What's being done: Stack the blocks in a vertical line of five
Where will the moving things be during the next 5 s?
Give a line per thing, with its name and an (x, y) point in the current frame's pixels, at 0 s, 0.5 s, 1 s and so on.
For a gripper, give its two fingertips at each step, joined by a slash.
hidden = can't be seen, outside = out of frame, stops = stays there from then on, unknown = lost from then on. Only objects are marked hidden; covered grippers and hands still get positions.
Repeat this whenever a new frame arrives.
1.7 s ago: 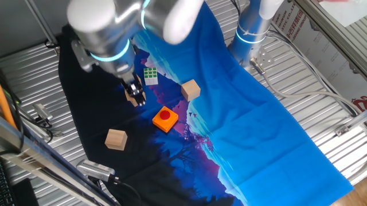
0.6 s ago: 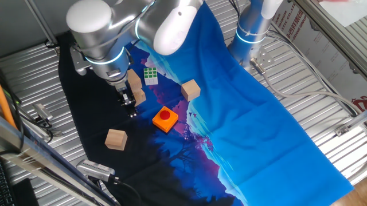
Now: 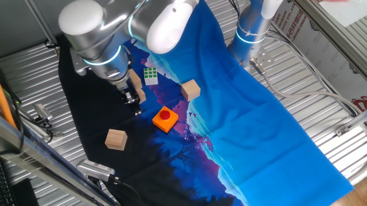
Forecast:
gripper: (139, 110)/(133, 93) (141, 108)/(134, 91) (141, 108)/(134, 91) (141, 106)/(135, 93) (138, 101)/(137, 100) (138, 101)/(138, 101) (143, 95)/(143, 95) (155, 93)/(155, 93) (165, 89)/(164, 88) (172, 91)/(169, 85) (175, 95)/(167, 80)

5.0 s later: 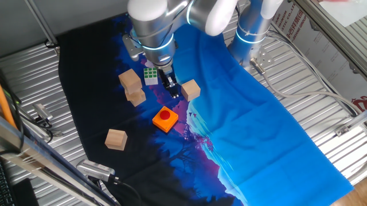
gripper: (175, 95)/(167, 80) (176, 94)/(167, 79) (175, 94)/(167, 79) (173, 96)/(165, 81) (164, 106)/(158, 89) (152, 100)/(148, 91) (142, 99)/(142, 98) (141, 100)/(141, 100) (144, 98)/(144, 98) (161, 86)/(161, 86) (178, 84)/(178, 84)

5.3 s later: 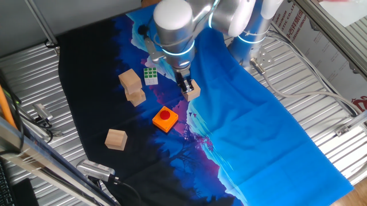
gripper: (185, 89)/(185, 89) (186, 86)/(186, 86) (188, 87)/(186, 83) (190, 91)/(184, 79) (192, 92)/(182, 73) (191, 93)/(181, 74) (191, 94)/(181, 76) (190, 95)/(181, 77) (189, 95)/(182, 82) stops

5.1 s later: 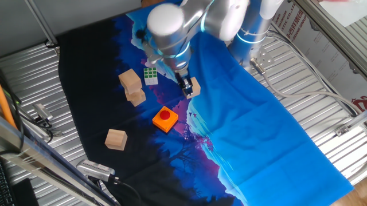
wooden cube: (191, 88) (191, 85) (190, 81) (183, 81) (171, 85) (163, 80) (158, 67) (156, 62) (157, 61) stops
gripper: (188, 92)/(183, 82) (189, 89)/(184, 78) (187, 82)/(182, 71) (186, 84)/(181, 73) (171, 90)/(165, 79) (156, 84)/(150, 72) (154, 68)/(148, 57) (151, 65)/(145, 54) (152, 65)/(146, 54) stops

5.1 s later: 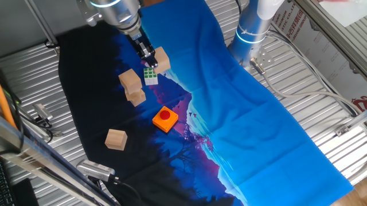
wooden cube: (159, 61) (159, 61) (159, 61) (159, 61) (158, 61) (151, 64) (145, 66) (139, 67) (133, 68) (129, 69) (126, 70)
gripper: (154, 65)/(148, 53) (155, 64)/(149, 53) (154, 65)/(148, 53) (155, 64)/(148, 53) (153, 65)/(146, 54) (143, 71)/(136, 60) (139, 71)/(132, 59) (134, 70)/(128, 59) (127, 71)/(121, 60) (122, 72)/(116, 61) (120, 74)/(114, 63)

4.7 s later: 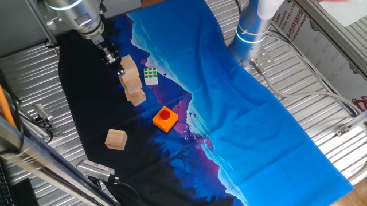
gripper: (121, 72)/(115, 61) (119, 75)/(114, 64) (121, 74)/(115, 64) (123, 75)/(115, 62) (124, 78)/(113, 59) (124, 87)/(115, 66) (129, 100)/(125, 87) (125, 111)/(124, 110) (118, 118)/(118, 118) (117, 128)/(117, 128) (118, 132)/(118, 132)

